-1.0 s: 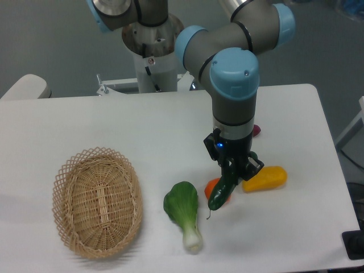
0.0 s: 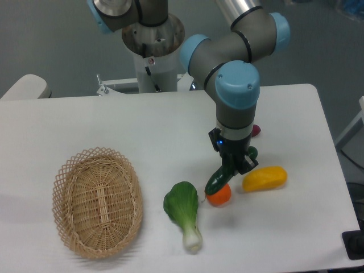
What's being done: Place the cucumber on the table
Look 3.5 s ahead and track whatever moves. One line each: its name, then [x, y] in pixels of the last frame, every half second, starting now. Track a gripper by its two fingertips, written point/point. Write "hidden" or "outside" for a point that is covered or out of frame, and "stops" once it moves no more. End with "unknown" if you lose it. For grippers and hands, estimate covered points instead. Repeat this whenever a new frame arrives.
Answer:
green cucumber: [230, 170] [215, 161] [199, 152] [188, 148] [187, 150] [190, 154] [192, 156] [192, 156]
gripper: [232, 170]/[229, 167] [216, 150]/[214, 147] [196, 145]/[194, 142] [192, 148]/[190, 143] [190, 150]/[187, 145] [198, 160]/[188, 139] [227, 166]/[211, 142] [264, 159]/[241, 137]

